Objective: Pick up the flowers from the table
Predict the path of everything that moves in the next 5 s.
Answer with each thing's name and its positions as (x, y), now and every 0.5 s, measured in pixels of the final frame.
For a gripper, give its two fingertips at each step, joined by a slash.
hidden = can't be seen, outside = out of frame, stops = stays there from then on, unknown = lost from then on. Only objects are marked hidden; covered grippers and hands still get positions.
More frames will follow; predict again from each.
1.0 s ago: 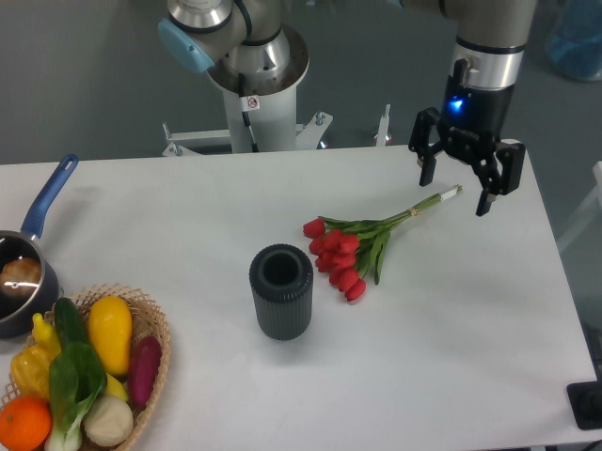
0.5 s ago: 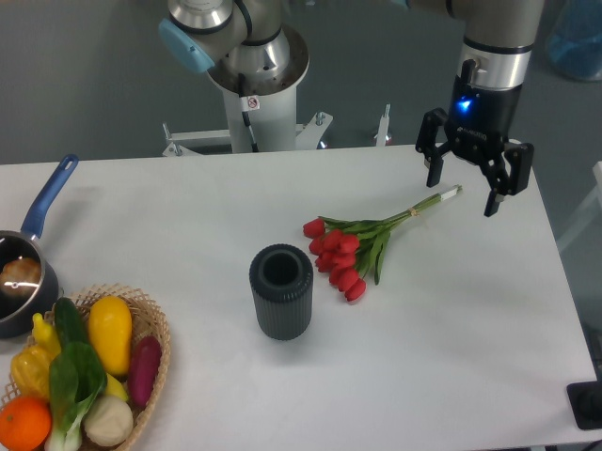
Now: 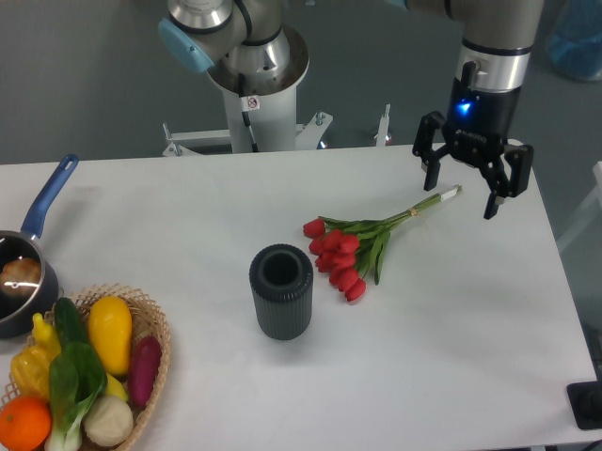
gripper: (487, 215)/(433, 189) (477, 222)/(421, 196) (464, 233)/(411, 206) (453, 230)/(408, 199) (434, 230)/(394, 197) (427, 229)/(388, 197) (413, 233)/(379, 198) (405, 241)/(373, 206) (399, 251)/(367, 216) (396, 253)/(363, 219) (388, 253)/(357, 219)

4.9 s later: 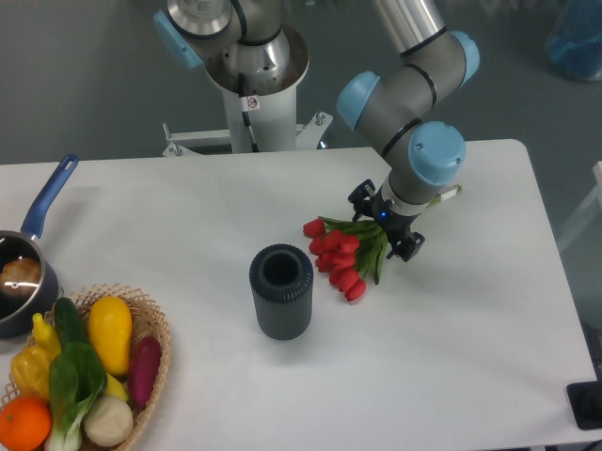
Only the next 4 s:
red tulip bouquet: (363, 241) (363, 241) (365, 242) (367, 242) (374, 244) (382, 250) (387, 258) (393, 266) (397, 269)
gripper: (389, 253)/(358, 219) (388, 252)/(357, 218) (380, 247)/(364, 229) (380, 245)/(368, 232) (387, 243)/(375, 231) (400, 244)/(387, 231) (409, 251)/(393, 239) (419, 264)/(401, 252) (426, 265)/(405, 253)

